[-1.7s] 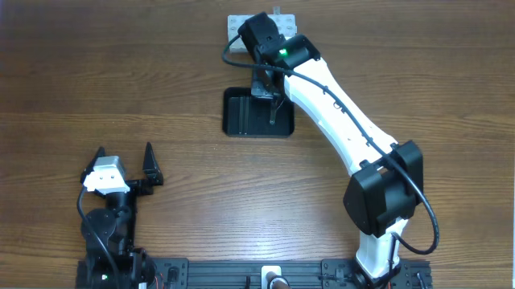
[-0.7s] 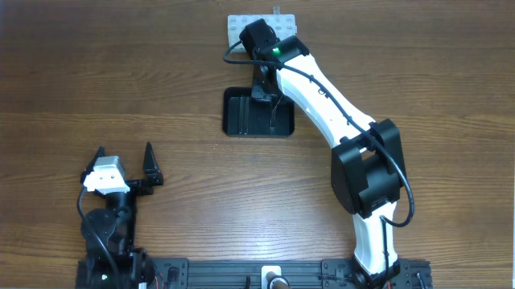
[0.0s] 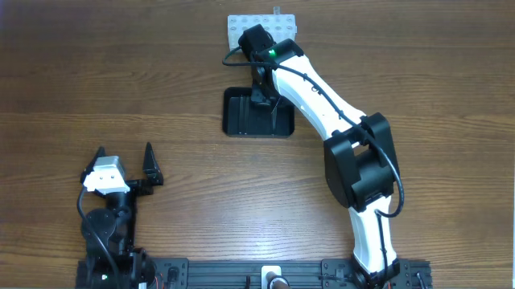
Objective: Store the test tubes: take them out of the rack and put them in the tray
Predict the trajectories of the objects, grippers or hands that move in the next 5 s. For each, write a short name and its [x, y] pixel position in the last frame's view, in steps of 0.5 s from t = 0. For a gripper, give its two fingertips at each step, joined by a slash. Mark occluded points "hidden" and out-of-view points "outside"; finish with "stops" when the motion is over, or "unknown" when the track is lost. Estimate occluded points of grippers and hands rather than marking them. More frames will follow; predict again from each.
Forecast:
right gripper: [269, 110]/[274, 111] [267, 99]/[273, 101] [265, 89]/[271, 90] [269, 68]/[275, 70] [277, 38]/[286, 39] [267, 33]/[285, 33] [269, 29]/[284, 29] [270, 26]/[282, 26] [272, 24]/[281, 24] [273, 23]/[280, 23] [277, 26]/[283, 26]

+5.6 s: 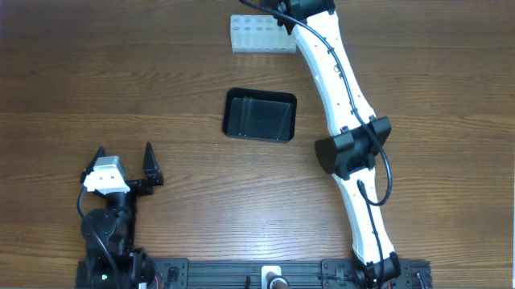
clear test tube: hidden hidden [277, 85] [270, 101] [270, 114] [269, 117] [268, 119] [269, 120] [276, 120] stops
right gripper: [285, 33]/[291, 34] [279, 54]/[285, 54] [274, 73]/[279, 73] [267, 86]/[273, 86] [266, 99]/[271, 99] [265, 101]/[270, 101] [263, 103]/[269, 103] [272, 101]/[279, 102] [326, 95]/[336, 97] [361, 120]/[384, 123] [376, 112]/[424, 124]

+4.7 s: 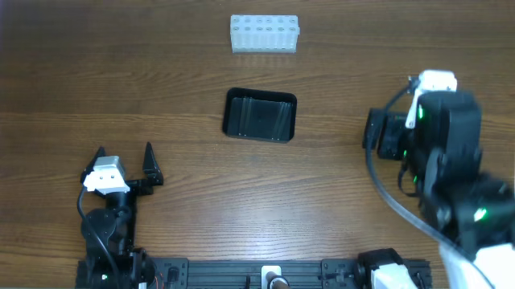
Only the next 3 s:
right gripper: [369, 138]/[401, 141] [380, 95]/[439, 112] [376, 113]/[431, 128] [373, 131]/[423, 143] [371, 141]/[418, 153] stops

